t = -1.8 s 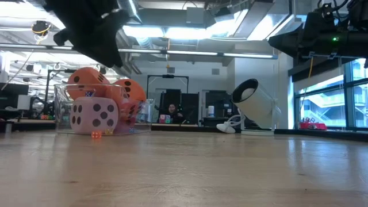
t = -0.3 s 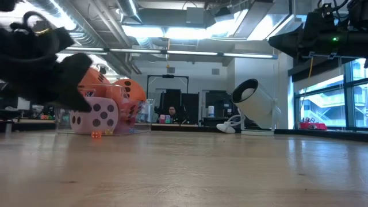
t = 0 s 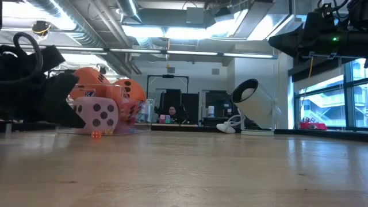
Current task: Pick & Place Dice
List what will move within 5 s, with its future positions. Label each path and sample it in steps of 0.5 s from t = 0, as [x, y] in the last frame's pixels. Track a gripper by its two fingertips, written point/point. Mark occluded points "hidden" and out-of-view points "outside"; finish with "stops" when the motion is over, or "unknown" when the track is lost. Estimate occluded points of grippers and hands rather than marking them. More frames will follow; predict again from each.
robot's left gripper: [80, 126]/[82, 126] [82, 129]/[87, 130] [86, 137]/[92, 137] [90, 138]/[96, 137] [93, 137]/[99, 136] [95, 137]/[102, 136] [94, 137]/[104, 136] [95, 138]/[103, 137] [98, 138]/[100, 138] [99, 136]/[101, 136] [109, 110]/[111, 109]

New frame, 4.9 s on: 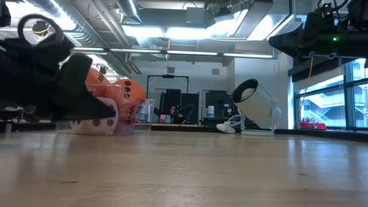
robot's left gripper: [107, 117]/[109, 117] [115, 66]/[117, 65] [114, 59]/[116, 59] [108, 74]/[112, 73] [104, 75]/[114, 74] [111, 61]/[120, 58] [137, 55]/[143, 54] [151, 63]/[154, 61] [136, 61]/[136, 59] [126, 47]/[124, 44] [105, 42]/[102, 39]

